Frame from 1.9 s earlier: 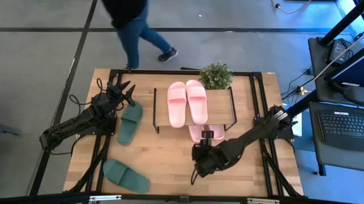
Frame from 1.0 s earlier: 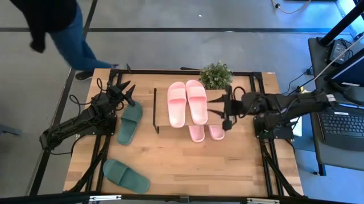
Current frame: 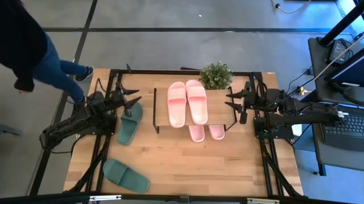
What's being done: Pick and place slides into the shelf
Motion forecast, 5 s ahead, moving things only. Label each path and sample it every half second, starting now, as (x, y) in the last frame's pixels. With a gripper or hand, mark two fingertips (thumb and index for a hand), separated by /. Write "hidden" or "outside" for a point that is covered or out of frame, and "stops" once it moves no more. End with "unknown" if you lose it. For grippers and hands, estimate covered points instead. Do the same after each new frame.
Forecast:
green slide sandal: (130, 123) (130, 123) (130, 123) (130, 123) (130, 123) (130, 123) (130, 122) (130, 122) (129, 122) (132, 121) (137, 119)
passer-by's hand: outside outside outside (19, 181)/(14, 190) (31, 114)/(31, 124) (21, 56)/(20, 64) outside outside outside outside outside
robot's left gripper: (140, 91)/(142, 97) (138, 103)/(138, 110) (144, 103)/(145, 109) (142, 108)/(142, 114) (141, 117)/(141, 122) (134, 117)/(135, 122) (131, 118)/(132, 123) (130, 113)/(131, 117) (130, 114)/(130, 115) (127, 111)/(127, 111) (134, 109)/(134, 109)

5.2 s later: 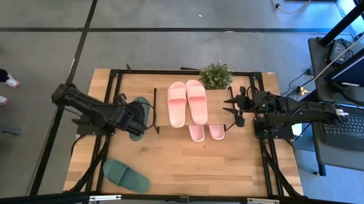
green slide sandal: (139, 118) (153, 134) (167, 150) (179, 163) (179, 161) (180, 159) (180, 159) (180, 160) (180, 160) (180, 157) (179, 155)
robot's left gripper: (135, 108)/(135, 108) (140, 100)/(140, 100) (172, 125)/(172, 125) (181, 152)/(181, 152) (178, 153)/(178, 153) (178, 147)/(178, 147) (179, 147)/(179, 148) (179, 148)/(179, 149) (179, 148)/(179, 149) (178, 145)/(180, 151) (178, 171)/(179, 178)

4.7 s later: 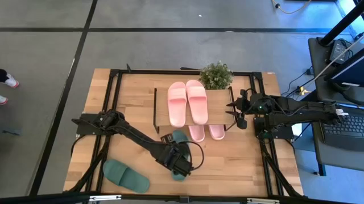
green slide sandal: (180, 155) (179, 155) (179, 155) (179, 155) (180, 140) (179, 128) (178, 121) stops
robot's left gripper: (176, 149)/(179, 155) (181, 178)/(182, 186) (183, 190)/(183, 197) (180, 183)/(180, 190) (178, 166)/(179, 173) (183, 154)/(184, 161) (182, 145)/(183, 151) (181, 142)/(181, 148) (185, 144)/(185, 151) (172, 131)/(171, 138) (153, 122)/(150, 129)
robot's right gripper: (225, 112)/(226, 106) (225, 112)/(226, 106) (225, 112)/(226, 106) (225, 112)/(226, 106) (225, 112)/(226, 106) (225, 112)/(226, 106) (225, 112)/(226, 106) (224, 111)/(224, 105) (230, 106)/(231, 99) (237, 105)/(238, 99) (237, 103)/(239, 98)

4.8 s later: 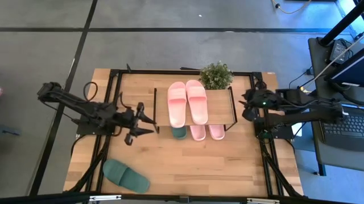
wooden shelf with black legs: (195, 108) (188, 108) (182, 109) stops
pink slide sandal: (177, 104) (171, 104) (165, 104) stops
pink slide sandal: (197, 102) (191, 102) (186, 102) stops
pale pink slide sandal: (215, 120) (211, 121) (208, 121) stops
robot's left gripper: (157, 123)/(154, 131) (153, 123)/(150, 130) (153, 123)/(151, 131) (153, 124)/(151, 131) (149, 124)/(146, 132) (147, 142)/(145, 150) (139, 161)/(141, 168) (126, 179)/(133, 183) (121, 180)/(128, 183) (117, 172)/(123, 175) (117, 171)/(122, 175)
robot's right gripper: (239, 101)/(241, 96) (233, 106)/(235, 101) (223, 108)/(225, 103) (219, 109)/(220, 103) (228, 101)/(229, 95) (232, 102)/(233, 96) (228, 103)/(230, 97) (224, 105)/(226, 99) (219, 108)/(220, 102) stops

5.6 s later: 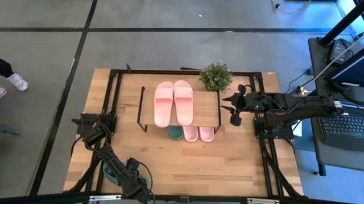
green slide sandal: (125, 176) (127, 176) (146, 171) (159, 162) (159, 155) (159, 148) (159, 142) stops
passer-by's hand: outside outside outside outside outside outside outside outside (9, 101)/(16, 102) (34, 116)/(42, 114) outside
robot's left gripper: (117, 171)/(121, 174) (121, 170)/(121, 170) (141, 162)/(141, 162) (158, 152)/(158, 152) (163, 141)/(163, 141) (162, 135)/(162, 135) (157, 132)/(157, 132) (155, 129)/(156, 131) (155, 130)/(156, 132) (156, 129)/(158, 135) (164, 149)/(167, 155)

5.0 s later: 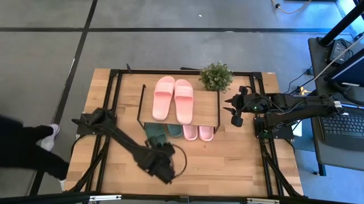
green slide sandal: (158, 141) (158, 141) (157, 140) (156, 137) (156, 131) (156, 128) (156, 128) (156, 128) (156, 126) (155, 121) (155, 120)
robot's left gripper: (164, 149)/(167, 155) (174, 163)/(176, 170) (169, 160)/(172, 166) (160, 154)/(163, 159) (162, 142)/(164, 147) (159, 150)/(162, 155) (159, 153)/(161, 159) (161, 156)/(163, 163) (158, 152)/(159, 158) (156, 145)/(158, 151) (157, 139)/(159, 145)

